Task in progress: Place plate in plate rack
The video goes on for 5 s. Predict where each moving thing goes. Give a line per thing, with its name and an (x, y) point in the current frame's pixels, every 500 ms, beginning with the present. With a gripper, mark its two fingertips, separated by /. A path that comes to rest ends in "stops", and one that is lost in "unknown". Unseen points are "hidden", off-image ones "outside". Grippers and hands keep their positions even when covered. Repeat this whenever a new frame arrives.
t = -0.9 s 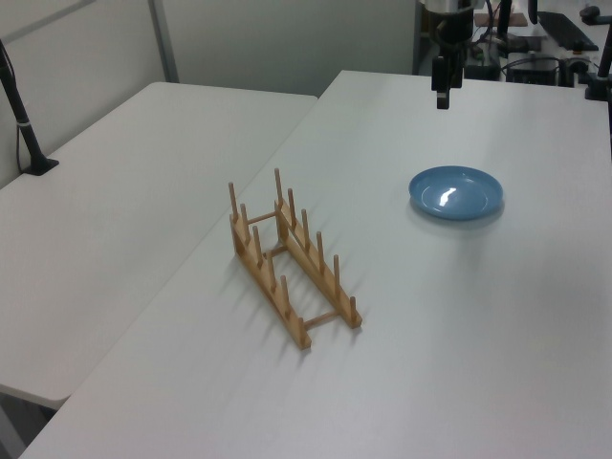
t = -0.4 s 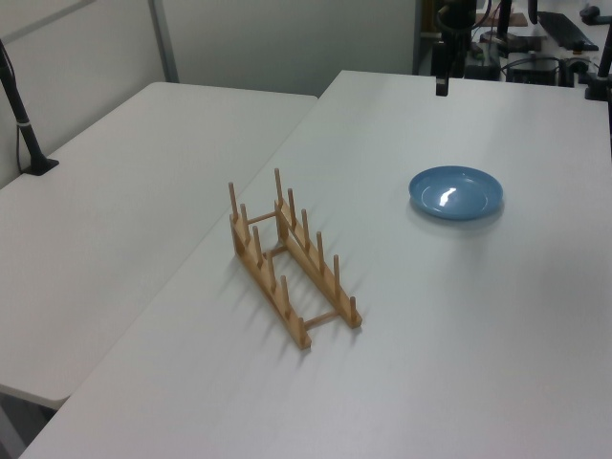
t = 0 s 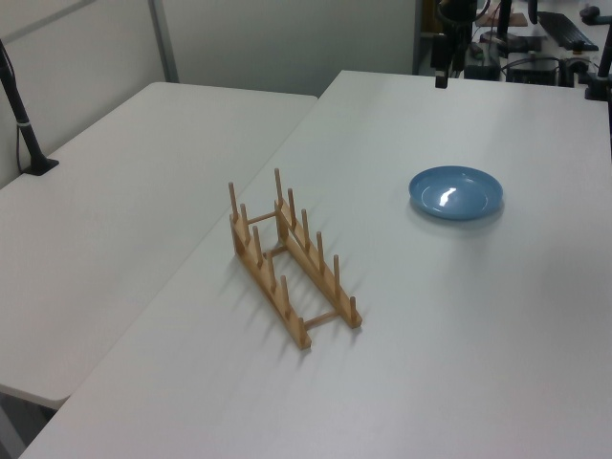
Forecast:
blue plate: (456, 193) (456, 193) (456, 193) (456, 193) (456, 193) (456, 193) (456, 193) (451, 193) (441, 181) (428, 134) (394, 92)
gripper: (456, 71)/(441, 87) (454, 65)/(439, 82) (453, 62)/(440, 78) (464, 105)/(455, 119) (450, 151)/(445, 164) (450, 162)/(449, 167) (452, 168)/(451, 173) (450, 172)/(450, 174) (448, 169)/(448, 171) (430, 102)/(430, 104) (392, 49)/(392, 50)

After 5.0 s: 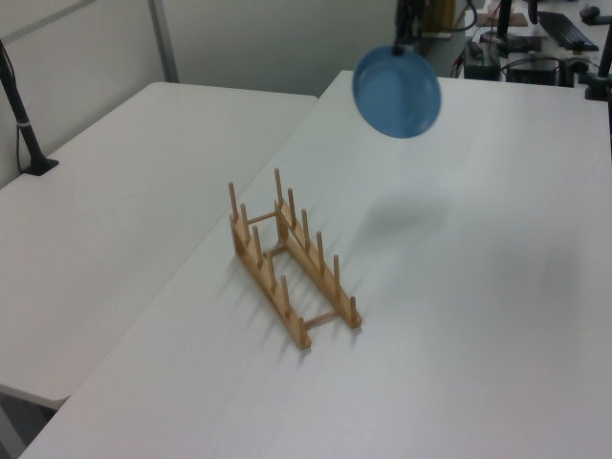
blue plate: (397, 92) (343, 96) (305, 126) (285, 142) (278, 165) (271, 190) (275, 195) stops
gripper: (395, 51)/(396, 52) (346, 43)/(347, 45) (306, 82)/(305, 85) (297, 78)/(297, 81) (289, 108)/(289, 111) (281, 136)/(281, 139) (283, 124)/(279, 155) (295, 135)/(268, 173) (346, 144)/(317, 160) (432, 92)/(416, 107) (456, 75)/(439, 89)

